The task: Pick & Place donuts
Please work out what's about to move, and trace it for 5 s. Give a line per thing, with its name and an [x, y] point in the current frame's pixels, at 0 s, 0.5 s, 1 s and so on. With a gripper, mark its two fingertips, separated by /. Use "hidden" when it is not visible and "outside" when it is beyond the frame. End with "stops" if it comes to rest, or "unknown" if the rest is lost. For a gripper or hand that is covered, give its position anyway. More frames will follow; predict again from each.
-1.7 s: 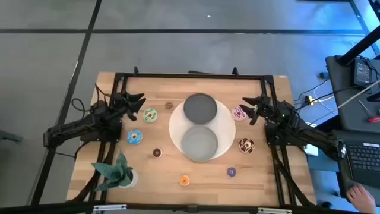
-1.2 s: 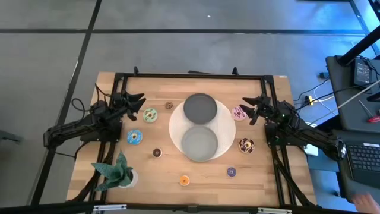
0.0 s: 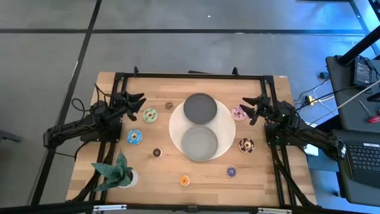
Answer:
pink striped donut: [239, 113] [239, 113] [239, 113] [239, 113] [239, 113] [239, 113] [239, 113] [239, 113] [239, 113] [225, 99] [209, 93]
robot's right gripper: [240, 105]/[243, 99] [240, 105]/[243, 99] [240, 105]/[243, 99] [242, 99]/[243, 98] [244, 95]/[246, 94] [250, 89]/[252, 87] [244, 101]/[251, 100] [240, 112]/[247, 111] [240, 114]/[245, 112] [225, 97]/[227, 96] [203, 94]/[204, 93]

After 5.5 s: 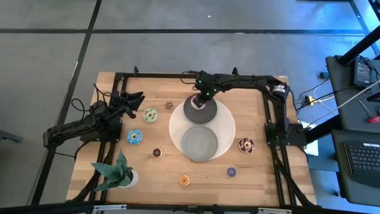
robot's left gripper: [143, 93]/[145, 96] [143, 93]/[145, 96] [143, 93]/[145, 96] [143, 93]/[145, 96] [143, 93]/[145, 96] [143, 93]/[145, 96] [145, 95]/[147, 98] [157, 96]/[160, 99] [165, 101]/[168, 104] [166, 104]/[169, 106] [167, 105]/[169, 106]
robot's right gripper: [198, 102]/[200, 101] [201, 101]/[202, 100] [201, 101]/[202, 99] [201, 99]/[204, 97] [201, 99]/[205, 95] [202, 98]/[206, 93] [210, 90]/[214, 85] [212, 84]/[217, 80] stops

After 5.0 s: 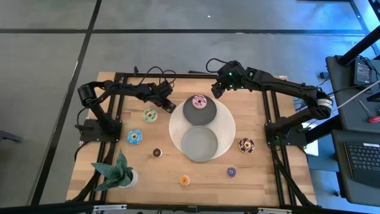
small brown sprinkled donut: hidden [178, 108] [191, 130] [194, 141] [194, 142] hidden hidden hidden [191, 144] hidden hidden
robot's left gripper: [167, 105]/[169, 106] [179, 108]/[179, 109] [191, 128]/[191, 130] [193, 139]/[193, 141] [193, 139]/[193, 141] [191, 138]/[193, 142] [189, 138]/[192, 143] [189, 138]/[192, 144] [191, 131]/[194, 138] [195, 130]/[198, 137] [195, 134]/[198, 140]
robot's right gripper: [212, 86]/[218, 81] [209, 94]/[213, 89] [215, 114]/[219, 108] [222, 131]/[226, 124] [232, 157]/[234, 149] [234, 161]/[237, 153] [237, 166]/[240, 158] [234, 171]/[237, 164] stops

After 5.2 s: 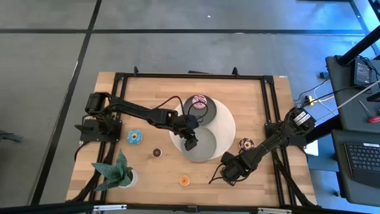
robot's left gripper: [195, 134]/[198, 141] [188, 132]/[191, 139] [170, 126]/[175, 133] [160, 116]/[166, 122] [161, 119]/[167, 124] [161, 119]/[167, 124] [161, 120]/[167, 125] [164, 119]/[169, 124] [175, 129]/[181, 136] [185, 141]/[190, 148] [187, 138]/[188, 147]
robot's right gripper: [232, 171]/[236, 166] [235, 166]/[236, 164] [207, 147]/[208, 145] [205, 144]/[205, 142] [203, 143]/[204, 141] [204, 143]/[206, 139] stops

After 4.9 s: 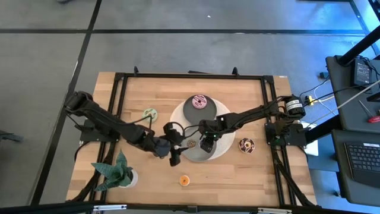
robot's left gripper: [186, 139]/[189, 148] [183, 130]/[184, 140] [175, 133]/[175, 142] [191, 137]/[192, 145] [200, 139]/[201, 148] [198, 136]/[201, 143] [198, 136]/[201, 144] [184, 131]/[187, 139] [165, 117]/[170, 122] [145, 107]/[152, 109] [142, 112]/[148, 114]
robot's right gripper: [203, 144]/[206, 139] [203, 144]/[207, 139] [203, 144]/[207, 139] [203, 144]/[207, 139] [203, 144]/[207, 139] [203, 144]/[206, 139] [203, 143]/[206, 138] [208, 135]/[212, 129] [213, 128]/[216, 122] [212, 122]/[216, 116] [212, 118]/[216, 113]

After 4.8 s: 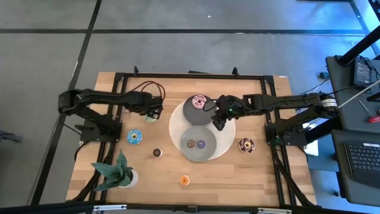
green sprinkled donut: [150, 115] [150, 115] [150, 115] [154, 114] [174, 107] [196, 110] [197, 113] [198, 114] stops
robot's left gripper: [143, 110]/[149, 112] [145, 111]/[151, 113] [146, 114]/[150, 115] [147, 114]/[150, 115] [174, 104]/[176, 105] [195, 110]/[196, 111] [195, 112]/[196, 114] [196, 113]/[198, 114] [196, 112]/[198, 115] [196, 109]/[199, 114] [194, 106]/[197, 112]
robot's right gripper: [212, 118]/[216, 113] [212, 118]/[216, 113] [212, 118]/[216, 113] [212, 118]/[216, 113] [218, 117]/[223, 112] [228, 115]/[233, 110] [230, 117]/[235, 113] [230, 117]/[235, 113] [230, 117]/[235, 113] [230, 117]/[235, 113] [244, 136]/[251, 133]

